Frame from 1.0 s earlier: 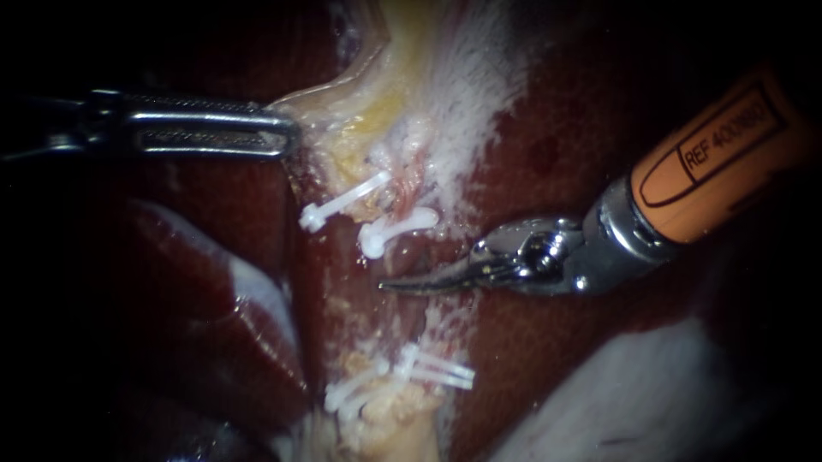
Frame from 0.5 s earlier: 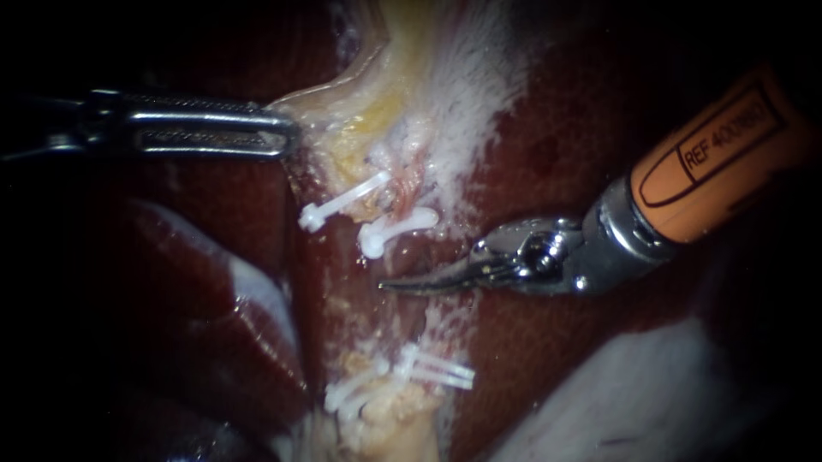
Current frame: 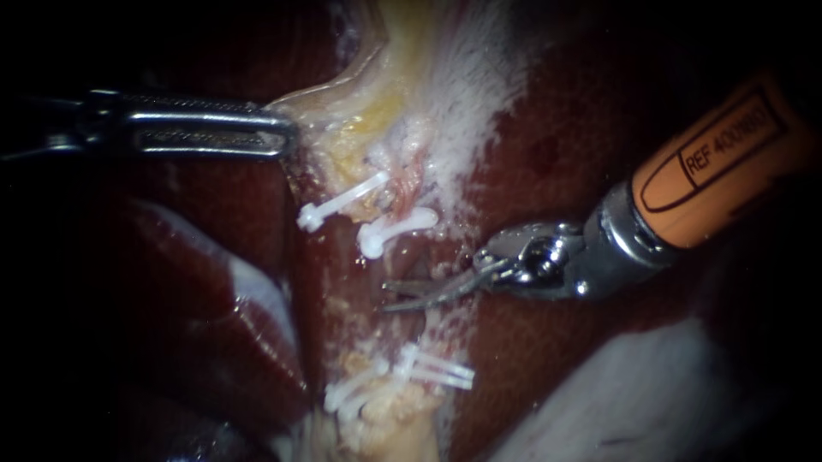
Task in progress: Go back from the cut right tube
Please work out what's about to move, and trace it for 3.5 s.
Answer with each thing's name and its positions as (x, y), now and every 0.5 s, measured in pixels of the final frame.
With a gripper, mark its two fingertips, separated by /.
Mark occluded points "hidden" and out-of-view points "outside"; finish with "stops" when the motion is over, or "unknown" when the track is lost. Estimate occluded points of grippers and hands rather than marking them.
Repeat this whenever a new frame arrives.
yellowish gallbladder tissue with clipped tubes: (374, 131) (371, 131) (369, 131) (369, 132) (374, 134) (382, 138) (392, 142) (394, 142)
left gripper: (293, 126)/(290, 149) (289, 126)/(287, 149) (284, 126)/(282, 149) (284, 129)/(282, 151) (292, 137)/(289, 158) (317, 160)/(313, 179) (350, 189)/(346, 206) (355, 193)/(351, 209)
right scissors gripper: (384, 285)/(380, 309) (403, 277)/(409, 320) (442, 264)/(460, 317) (472, 236)/(499, 300) (487, 226)/(515, 294) (496, 221)/(524, 291) stops

